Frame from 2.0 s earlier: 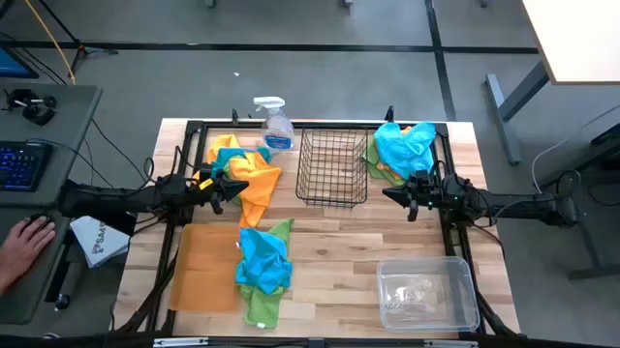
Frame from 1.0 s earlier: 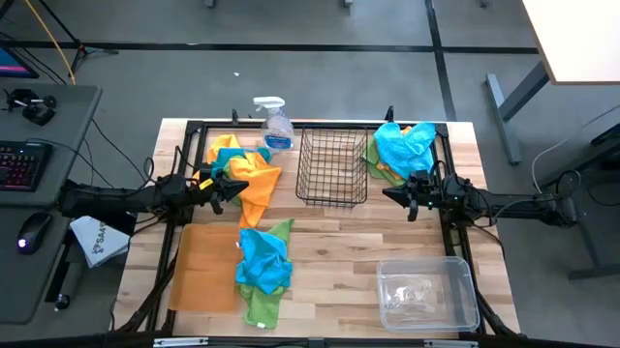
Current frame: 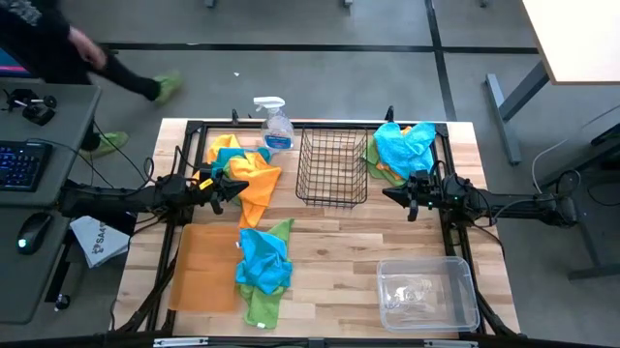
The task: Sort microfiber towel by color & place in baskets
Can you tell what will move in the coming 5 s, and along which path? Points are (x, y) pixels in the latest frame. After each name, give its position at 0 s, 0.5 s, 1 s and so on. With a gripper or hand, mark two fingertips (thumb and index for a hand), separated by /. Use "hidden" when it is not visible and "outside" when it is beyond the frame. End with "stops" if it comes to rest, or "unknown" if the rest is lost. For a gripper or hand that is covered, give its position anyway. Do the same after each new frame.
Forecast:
hand on the right: (100, 53)/(103, 66) (151, 23)/(153, 33) (255, 6)/(255, 16) (308, 4)/(306, 12) (345, 3)/(341, 10) outside outside outside outside outside outside
robot's left gripper: (249, 185)/(249, 185) (249, 185)/(249, 185) (249, 185)/(249, 185) (249, 185)/(249, 185) (249, 185)/(249, 185) (249, 185)/(249, 185) (249, 185)/(249, 185) (247, 176)/(247, 177) (239, 160)/(245, 170) (232, 154)/(239, 166) (230, 160)/(237, 170)

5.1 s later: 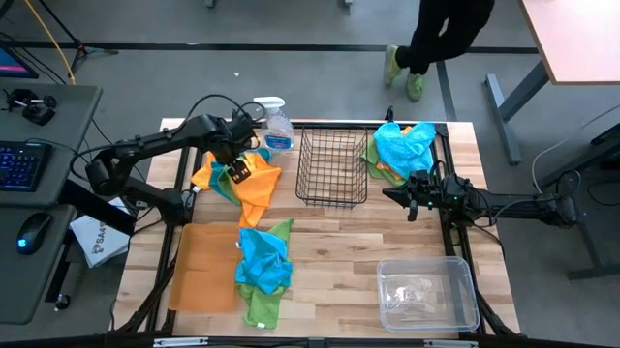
orange microfiber towel: (255, 186) (253, 172) (244, 179) (214, 252) (203, 269) (190, 274) (191, 272) (212, 258) (209, 271) (213, 267) (213, 264)
robot's left gripper: (231, 161)/(239, 171) (236, 169)/(236, 169) (232, 167)/(232, 168) (193, 233)/(193, 233) (177, 267)/(177, 267) (119, 280)/(119, 280) (195, 251)/(195, 251) (177, 279)/(177, 279) (200, 272)/(200, 272) (214, 249)/(215, 255) (210, 244)/(208, 257)

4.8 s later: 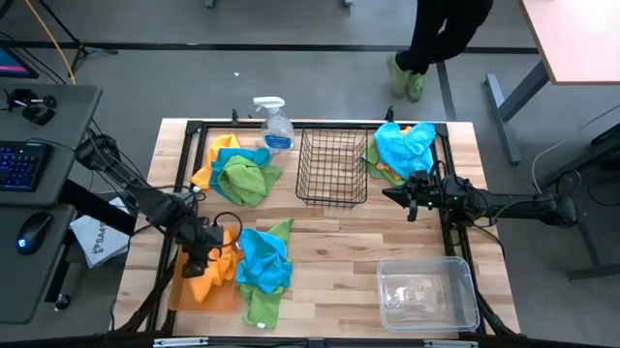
robot's left gripper: (207, 255)/(206, 266) (218, 231)/(216, 245) (237, 195)/(238, 209) (240, 160)/(244, 172) (259, 139)/(264, 148) (269, 123)/(276, 128) (263, 115)/(270, 119) (257, 118)/(263, 125) (259, 114)/(264, 122) (259, 109)/(264, 117) (257, 92)/(262, 100)
robot's right gripper: (382, 191)/(382, 191) (382, 191)/(382, 191) (382, 192)/(382, 191) (382, 191)/(382, 191) (382, 192)/(382, 191) (384, 186)/(384, 186) (391, 149)/(391, 149) (390, 141)/(393, 141) (383, 152)/(395, 152) (385, 154)/(394, 154) (395, 140)/(395, 140)

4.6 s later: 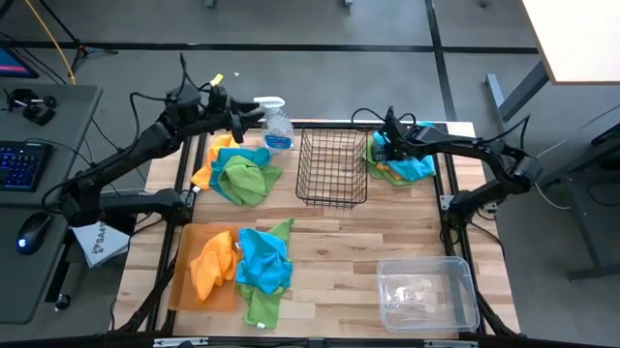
blue microfiber towel: (405, 151) (405, 152) (404, 152) (396, 143) (382, 127) (368, 111) (337, 144) (332, 167) (333, 179) stops
robot's left gripper: (259, 105)/(264, 112) (258, 93)/(262, 101) (258, 94)/(262, 101) (258, 94)/(262, 102) (257, 91)/(261, 99) stops
robot's right gripper: (387, 154)/(391, 153) (395, 140)/(396, 140) (380, 147)/(394, 147) (384, 151)/(395, 152) (398, 136)/(398, 136) (388, 99)/(388, 99) (342, 132)/(342, 132) (342, 159)/(342, 159) (341, 158)/(347, 149) (384, 150)/(398, 145) (390, 151)/(405, 154)

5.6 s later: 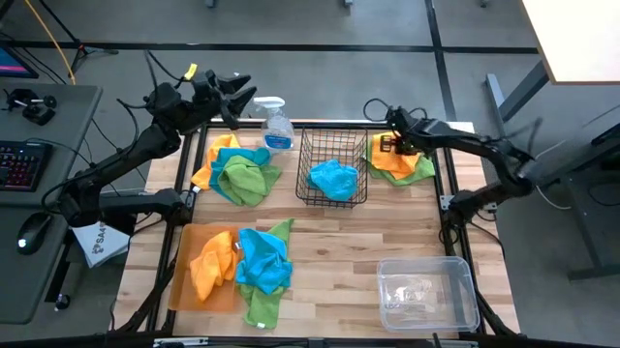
orange microfiber towel: (396, 154) (387, 152) (377, 189) (367, 237) (349, 229) (338, 223) (328, 218) (266, 214) (212, 239) (201, 253) (203, 268)
robot's left gripper: (250, 76)/(255, 86) (262, 86)/(264, 96) (322, 136)/(319, 152) (363, 185)/(354, 206) (364, 218)/(348, 233) (354, 234)/(339, 245) (326, 233)/(326, 233) (262, 219)/(262, 219) (217, 239)/(217, 239) (199, 253)/(199, 253) (213, 270)/(213, 270)
robot's right gripper: (400, 148)/(400, 148) (406, 112)/(406, 112) (386, 161)/(386, 161) (397, 220)/(397, 220) (378, 213)/(378, 213) (363, 190)/(363, 190) (356, 184)/(351, 173) (380, 154)/(377, 131) (378, 140)/(383, 120) stops

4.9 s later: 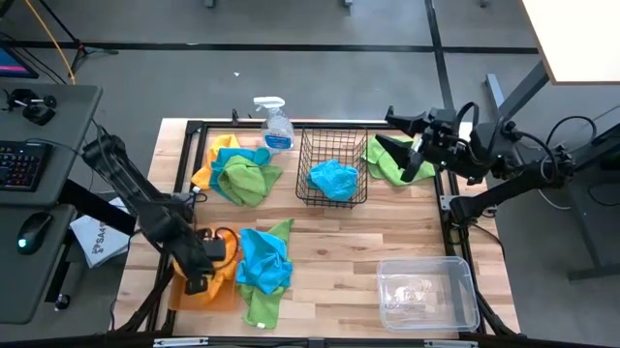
orange microfiber towel: (215, 160) (215, 160) (215, 160) (215, 160) (215, 160) (215, 160) (215, 160) (215, 160) (215, 160) (222, 144) (232, 124)
robot's left gripper: (213, 272)/(213, 272) (209, 275)/(209, 275) (218, 281)/(219, 287) (208, 273)/(207, 286) (204, 274)/(202, 289) (208, 250)/(207, 266) (225, 164)/(236, 172) (228, 130)/(239, 129) (227, 144)/(238, 144) (232, 144)/(234, 144) (232, 115)/(232, 115)
robot's right gripper: (376, 135)/(386, 119) (374, 142)/(384, 125) (374, 144)/(384, 127) (373, 146)/(383, 129) (373, 148)/(383, 130) (373, 147)/(383, 130) (373, 148)/(383, 132) (374, 144)/(387, 129) (378, 132)/(392, 121) stops

